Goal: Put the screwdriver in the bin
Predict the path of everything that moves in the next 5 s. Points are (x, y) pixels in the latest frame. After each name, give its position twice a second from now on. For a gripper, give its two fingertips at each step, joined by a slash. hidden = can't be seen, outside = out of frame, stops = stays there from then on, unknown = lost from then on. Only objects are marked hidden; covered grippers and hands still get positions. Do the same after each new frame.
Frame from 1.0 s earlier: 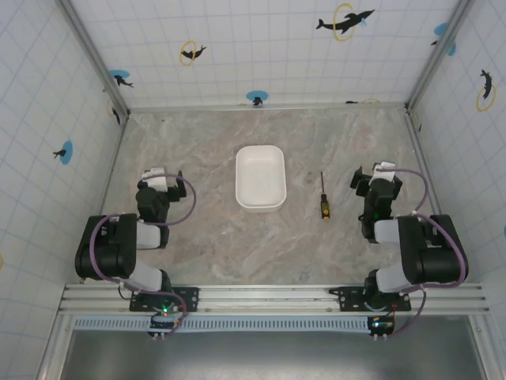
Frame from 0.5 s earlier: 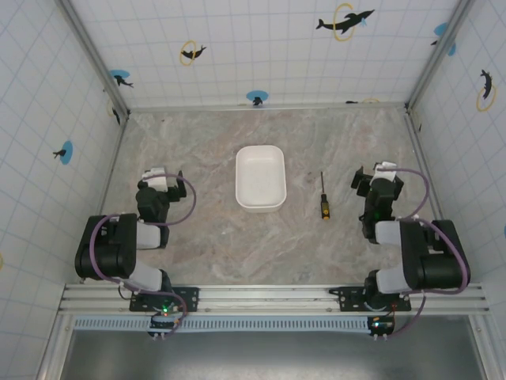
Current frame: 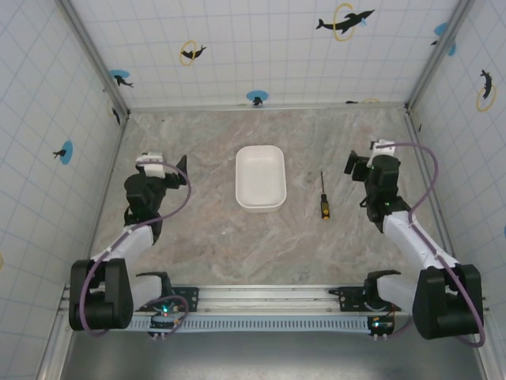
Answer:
black and yellow screwdriver: (324, 199) (324, 199) (324, 199) (324, 199) (322, 197) (320, 152) (283, 167) (265, 174) (263, 178) (263, 183) (263, 185)
robot's left gripper: (157, 154)/(185, 157) (190, 170)/(210, 173) (195, 176)/(215, 178) (197, 179)/(216, 181) (197, 179)/(216, 181) (199, 177)/(217, 179) (201, 177)/(219, 179) stops
robot's right gripper: (353, 152)/(383, 157) (314, 198)/(339, 199) (315, 206)/(335, 207) (320, 208)/(331, 209) (318, 207)/(325, 207) (314, 167)/(321, 168) (271, 164)/(278, 165) (263, 184)/(270, 185) (263, 189)/(269, 190) (262, 193)/(269, 194) (257, 191)/(270, 191)

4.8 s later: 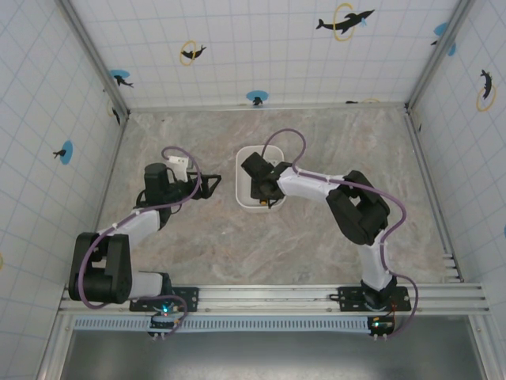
robot's left gripper: (202, 175)/(220, 178) (201, 174)/(219, 177) (177, 163)/(202, 168) (162, 167)/(190, 169) (154, 168)/(181, 168) (153, 171)/(179, 171) (157, 171)/(184, 172) stops
robot's right gripper: (258, 191)/(270, 191) (258, 189)/(272, 188) (305, 153)/(321, 150) (359, 174)/(375, 175) (366, 166)/(382, 169) (367, 169)/(383, 173) (362, 168)/(389, 174) stops

